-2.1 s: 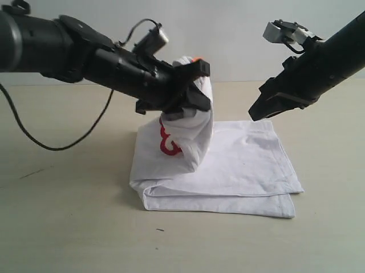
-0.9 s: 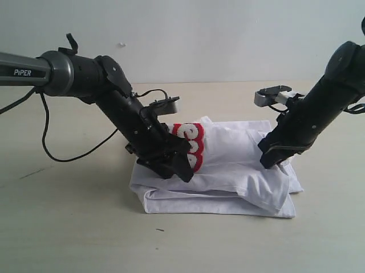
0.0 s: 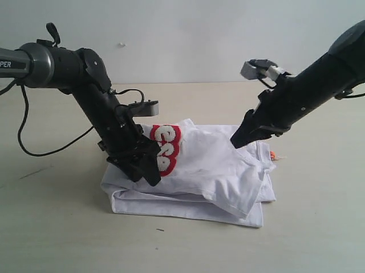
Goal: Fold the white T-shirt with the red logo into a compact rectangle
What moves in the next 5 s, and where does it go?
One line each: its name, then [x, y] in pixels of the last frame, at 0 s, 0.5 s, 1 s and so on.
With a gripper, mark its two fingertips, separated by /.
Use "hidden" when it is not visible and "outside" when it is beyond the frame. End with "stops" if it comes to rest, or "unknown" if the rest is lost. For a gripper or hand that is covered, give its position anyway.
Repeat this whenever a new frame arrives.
robot's left gripper: [140, 181]/[158, 185] [137, 182]/[155, 186] [121, 164]/[137, 170] [108, 203]/[120, 210] [97, 195]/[111, 202] [68, 133]/[87, 134] [31, 108]/[55, 110] outside/[4, 99] outside outside outside
robot's right gripper: [229, 147]/[238, 144] [242, 194]/[251, 185] [227, 168]/[236, 161] [214, 170]/[222, 162] [218, 169]/[226, 162] [243, 118]/[256, 110] [253, 68]/[270, 62] [300, 38]/[323, 31] [360, 65]/outside outside outside

